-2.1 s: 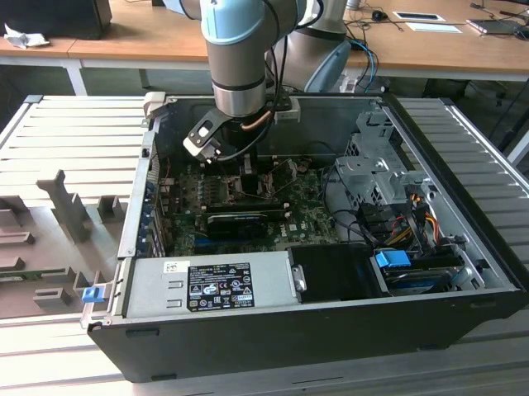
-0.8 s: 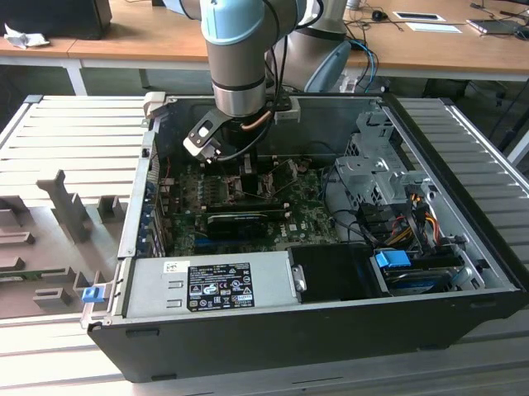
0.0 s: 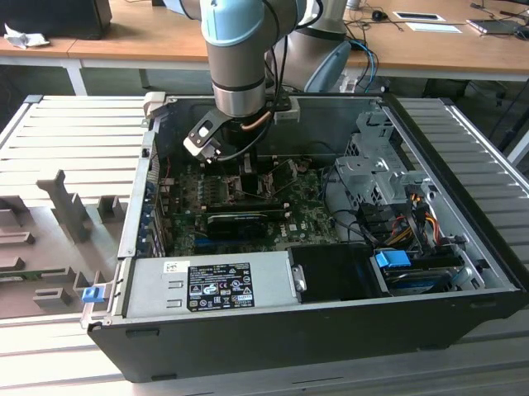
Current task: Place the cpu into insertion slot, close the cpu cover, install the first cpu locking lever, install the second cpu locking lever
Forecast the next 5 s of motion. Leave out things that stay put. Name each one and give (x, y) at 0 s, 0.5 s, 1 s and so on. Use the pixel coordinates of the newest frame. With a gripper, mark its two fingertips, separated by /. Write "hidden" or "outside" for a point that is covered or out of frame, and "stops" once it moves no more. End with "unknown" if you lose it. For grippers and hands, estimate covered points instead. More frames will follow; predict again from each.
gripper: (254, 203)/(251, 184) (255, 206)/(252, 187) (253, 199)/(251, 184) (253, 195)/(252, 188) (251, 189)/(251, 189) (251, 187)/(251, 186) (251, 185)/(251, 185) (254, 185)/(254, 184) stops

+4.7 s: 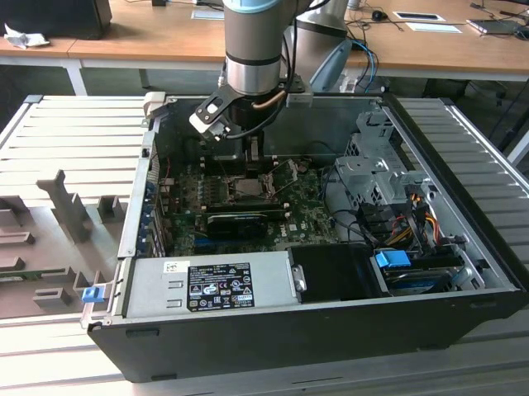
gripper: (254, 183)/(254, 183) (254, 182)/(254, 182) (254, 181)/(254, 181) (255, 180)/(254, 180) (255, 179)/(255, 179) (255, 178)/(255, 178) (255, 177)/(255, 177) (255, 174)/(255, 174) (255, 173)/(255, 173) (259, 172)/(258, 172) (260, 170)/(260, 170)

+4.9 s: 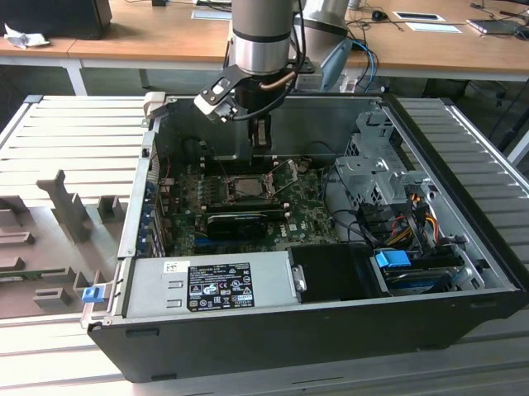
gripper: (260, 170)/(260, 170) (262, 169)/(262, 169) (266, 169)/(266, 169) (270, 169)/(270, 168) (274, 168)/(274, 168) (278, 168)/(278, 168) (285, 168)/(285, 167) (294, 167)/(294, 167) (295, 167)/(295, 167) stops

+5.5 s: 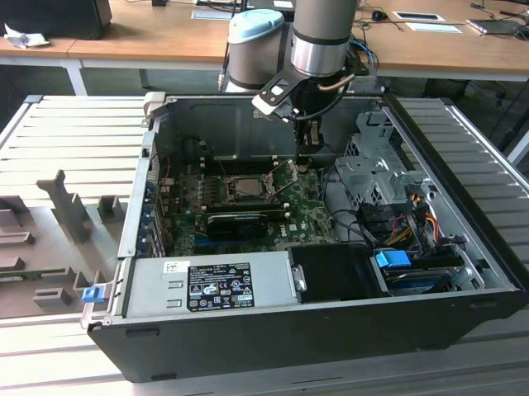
metal CPU socket cover: (282, 177) (282, 177) (281, 177) (281, 177) (278, 176) (275, 176) (272, 175) (269, 175) (263, 179) (255, 183) (249, 187)
gripper: (306, 168)/(306, 168) (310, 171)/(310, 171) (309, 174)/(309, 174) (306, 174)/(305, 174) (303, 174)/(303, 174) (298, 175)/(298, 175) (290, 175)/(290, 175) (283, 176)/(283, 176) (273, 176)/(273, 176) (257, 182)/(257, 182) (254, 186)/(254, 186)

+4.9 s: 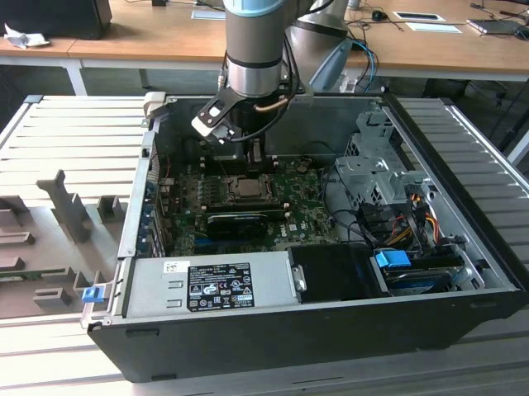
gripper: (255, 185)/(255, 185) (251, 190)/(251, 189) (247, 191)/(247, 191) (244, 194)/(244, 194) (244, 194)/(244, 194) (245, 193)/(245, 193) (249, 193)/(249, 192) (252, 192)/(252, 192) (252, 192)/(252, 192) (253, 188)/(252, 188) (253, 186)/(252, 186)

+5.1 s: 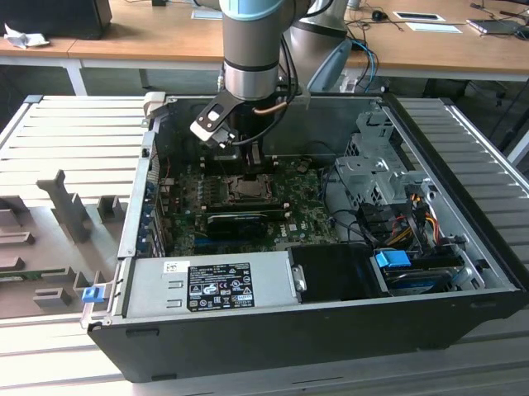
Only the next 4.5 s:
gripper: (253, 186)/(252, 186) (253, 185)/(253, 184) (253, 184)/(253, 184) (253, 183)/(253, 183) (253, 181)/(253, 180) (253, 178)/(253, 178) (253, 175)/(253, 175) (253, 171)/(253, 171) (253, 167)/(253, 167) (253, 161)/(253, 161)

